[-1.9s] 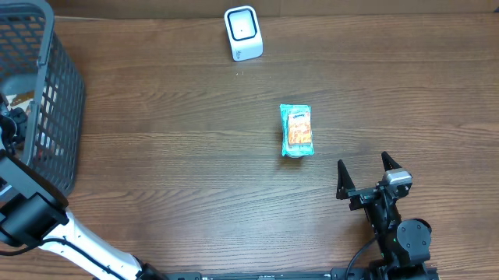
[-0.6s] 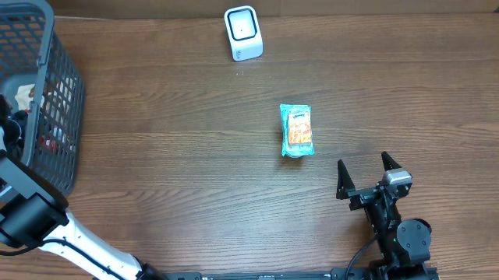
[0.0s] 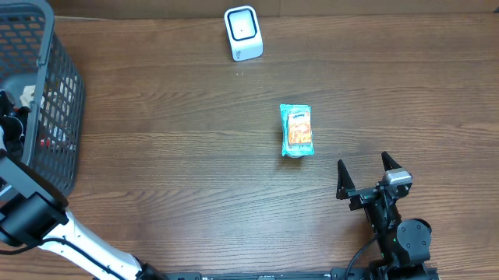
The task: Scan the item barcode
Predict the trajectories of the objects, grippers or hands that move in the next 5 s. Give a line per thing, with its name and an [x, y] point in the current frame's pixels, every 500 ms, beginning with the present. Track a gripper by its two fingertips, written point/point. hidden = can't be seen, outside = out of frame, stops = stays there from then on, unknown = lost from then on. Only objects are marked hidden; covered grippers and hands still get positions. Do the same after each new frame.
beige and brown snack pouch: [45, 114] [48, 111] [50, 111] [50, 111] [50, 111] [49, 112] [41, 115] [11, 110] [4, 96] [44, 115] [122, 144]
red Nescafe stick sachet: [34, 129] [31, 129] hidden hidden hidden [17, 121] [16, 125] [9, 127] [3, 110] [128, 137] [174, 135]
robot's left gripper: [41, 131]/[41, 130] [34, 119]/[34, 119] [35, 136]/[56, 120] [32, 136]/[58, 115] [29, 132]/[50, 106] [31, 125]/[31, 124] [19, 124]/[19, 124] outside outside [54, 32]/[55, 32] [124, 76]/[124, 76]

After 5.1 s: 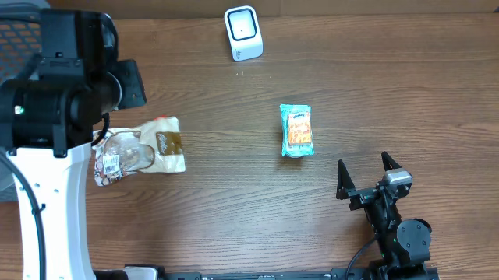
beige and brown snack pouch: [139, 150] [139, 150] [139, 150] [139, 150] [139, 150] [139, 150] [138, 149] [136, 144] [136, 141] [134, 140] [132, 137]
robot's left gripper: [127, 84]/[127, 84] [97, 92]/[130, 85] [101, 131]/[152, 123] [119, 154]/[164, 145] [151, 164]/[160, 161] [145, 163]/[145, 163] [147, 169]/[147, 169] [172, 151]/[176, 150] [176, 139]/[177, 139] [176, 137]/[182, 135] [192, 142]/[197, 141]

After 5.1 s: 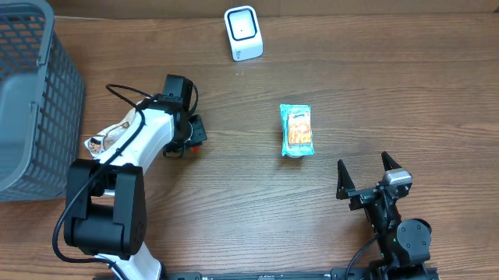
beige and brown snack pouch: [131, 137] [131, 137] [131, 137] [132, 137] [134, 137] [136, 137] [136, 137] [136, 137] [133, 139] [160, 127] [174, 124]
red Nescafe stick sachet: [178, 132] [178, 131] [196, 133] [212, 137] [219, 141] [223, 143] stops
robot's left gripper: [190, 142]/[196, 140] [186, 141]/[192, 139] [204, 142]/[204, 142] [228, 154]/[229, 154] [170, 121]/[178, 120] [140, 149]/[147, 146] [166, 149]/[170, 148] [144, 123]/[145, 122] [138, 141]/[139, 140] [168, 134]/[168, 134] [177, 104]/[181, 102]

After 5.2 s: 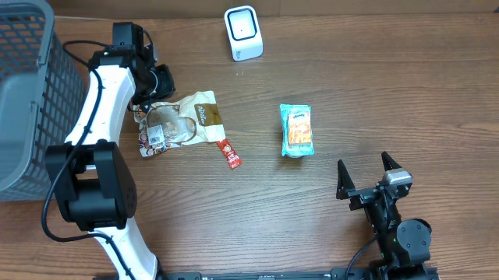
beige and brown snack pouch: [177, 124] [176, 137] [176, 150] [175, 158] [174, 157] [170, 152] [167, 145] [167, 141] [167, 137] stops
robot's left gripper: [166, 93]/[168, 92] [156, 123]/[157, 123] [153, 156]/[153, 156] [165, 139]/[165, 139] [189, 163]/[189, 163] [184, 143]/[184, 143] [174, 128]/[174, 128] [167, 148]/[168, 147] [167, 127]/[169, 126] [143, 107]/[146, 106] [102, 113]/[142, 98]

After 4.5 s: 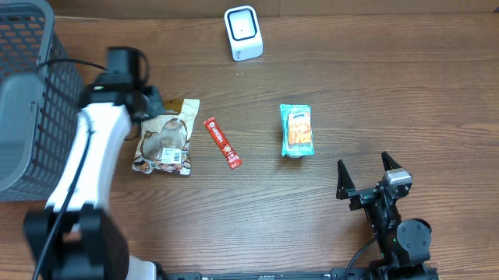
robot's left gripper: [143, 107]/[146, 106] [102, 113]/[142, 98] stops
robot's right gripper: [342, 163]/[382, 154] [342, 163]/[382, 154] [342, 163]/[382, 154] [342, 163]/[382, 154] [342, 163]/[382, 154] [342, 163]/[382, 154] [342, 163]/[382, 154] [342, 163]/[382, 154] [342, 163]/[382, 154] [338, 164]/[376, 155] [360, 168]/[404, 155]

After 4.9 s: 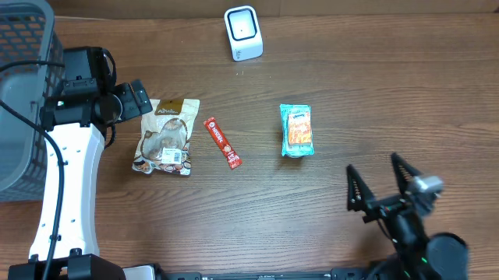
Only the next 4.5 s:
red Nescafe stick sachet: [223, 143] [223, 143] [223, 143] [223, 143] [223, 143] [223, 143] [223, 143] [223, 138] [223, 134] [223, 132]
robot's right gripper: [352, 167]/[393, 155] [364, 144]/[410, 134] [311, 109]/[330, 108] [240, 136]/[247, 135] [224, 158]/[225, 158] [229, 161]/[230, 160] [229, 161]/[230, 161] [233, 157]/[233, 157] [250, 124]/[253, 123] [213, 94]/[215, 94]

